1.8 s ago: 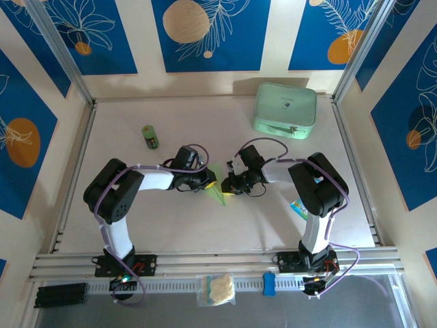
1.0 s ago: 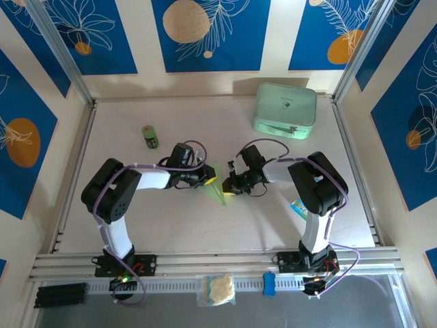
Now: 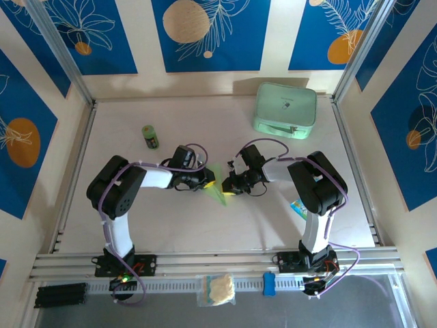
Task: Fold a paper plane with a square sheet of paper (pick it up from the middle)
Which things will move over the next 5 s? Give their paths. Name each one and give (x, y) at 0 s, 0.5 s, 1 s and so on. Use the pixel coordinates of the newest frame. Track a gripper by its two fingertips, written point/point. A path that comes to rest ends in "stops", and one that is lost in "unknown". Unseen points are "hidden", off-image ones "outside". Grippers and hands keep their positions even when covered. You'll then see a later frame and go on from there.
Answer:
robot's right gripper: (222, 192)/(223, 192) (226, 181)/(229, 181) (219, 194)/(220, 194) (219, 197)/(219, 197) (218, 196)/(219, 197) (221, 202)/(222, 203) (220, 204)/(221, 204) (218, 194)/(219, 194) (220, 199)/(221, 199) (223, 208)/(224, 208) (225, 199)/(225, 199)

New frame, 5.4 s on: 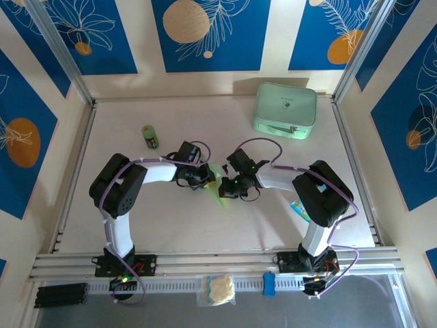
robot's left gripper: (213, 183)/(214, 182) (212, 177)/(215, 176) (212, 181)/(214, 180) (207, 175)/(209, 174) (192, 160)/(195, 159) (205, 165)/(207, 165) (212, 176)/(214, 175) stops
robot's right gripper: (222, 196)/(222, 196) (223, 198)/(223, 198) (223, 199)/(224, 199) (224, 199)/(224, 199) (225, 199)/(225, 199) (228, 198)/(228, 198) (225, 192)/(226, 192) (221, 190)/(221, 190) (219, 189)/(219, 189) (236, 209)/(236, 209) (224, 188)/(224, 188)

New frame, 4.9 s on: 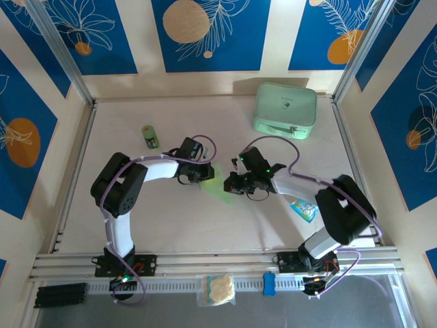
green folded paper: (214, 182) (214, 182) (214, 182) (214, 182) (214, 182) (214, 182) (212, 175) (213, 165) (213, 162) (214, 161) (211, 159)
robot's left gripper: (212, 177)/(213, 176) (212, 176)/(214, 176) (202, 169)/(204, 168) (191, 153)/(198, 152) (185, 167)/(196, 161) (186, 166)/(199, 158) (193, 167)/(205, 157) (211, 167)/(218, 162) (217, 163)/(220, 161) (218, 162)/(219, 161) (215, 164)/(216, 164)
robot's right gripper: (226, 189)/(226, 189) (225, 193)/(225, 193) (226, 193)/(226, 193) (222, 184)/(227, 185) (222, 174)/(227, 176) (218, 175)/(220, 175) (217, 163)/(217, 163) (220, 156)/(220, 156) (222, 153)/(222, 153) (223, 154)/(223, 154) (234, 150)/(239, 155)

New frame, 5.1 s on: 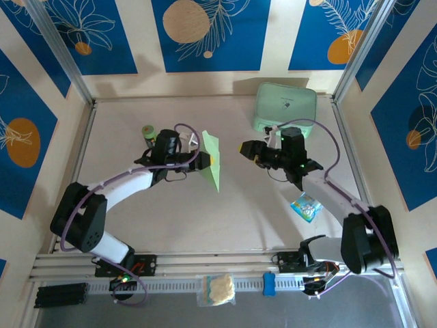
green folded paper: (210, 159) (186, 157) (184, 157) (188, 160) (192, 161) (194, 162) (200, 165) (214, 174) (219, 178) stops
robot's left gripper: (213, 162)/(214, 161) (193, 156)/(193, 156) (186, 157)/(187, 157) (189, 162)/(191, 163) (203, 165)/(210, 168) (198, 167)/(206, 167) (188, 168)/(196, 168) (201, 173)/(208, 172) (212, 179)/(221, 177) (210, 185)/(215, 183) (207, 187)/(210, 186)
robot's right gripper: (239, 149)/(245, 153) (256, 156)/(267, 160) (263, 157)/(275, 161) (265, 159)/(277, 164) (265, 161)/(275, 166) (260, 164)/(270, 170) (257, 165)/(267, 171) (253, 168)/(263, 174) (243, 173)/(252, 179) (236, 179)/(246, 186) (234, 183)/(242, 189)

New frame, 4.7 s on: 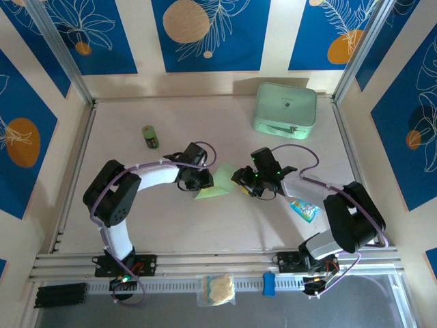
robot's right gripper: (235, 180)/(243, 187) (233, 186)/(240, 192) (231, 186)/(236, 191) (228, 186)/(233, 191) (224, 182)/(229, 186) (229, 183)/(234, 187) (233, 183)/(238, 187) (231, 184)/(237, 189) (229, 187)/(235, 192) (227, 187)/(233, 191) (224, 183)/(229, 187)

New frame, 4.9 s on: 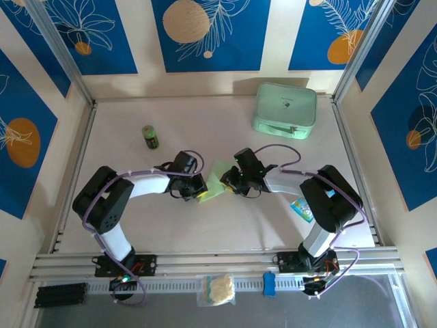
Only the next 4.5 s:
robot's left gripper: (204, 192)/(205, 191) (203, 192)/(204, 191) (203, 192)/(204, 191) (203, 192)/(204, 191) (203, 192)/(204, 191) (200, 190)/(204, 188) (200, 178)/(211, 180) (207, 182)/(217, 192) (213, 184)/(221, 193) (216, 187)/(217, 188)
robot's right gripper: (224, 182)/(228, 186) (230, 185)/(235, 188) (229, 186)/(232, 188) (230, 187)/(232, 189) (229, 188)/(230, 188) (229, 183)/(230, 183) (229, 178)/(229, 178) (229, 176)/(229, 176) (229, 175)/(229, 175) (231, 174)/(236, 179)

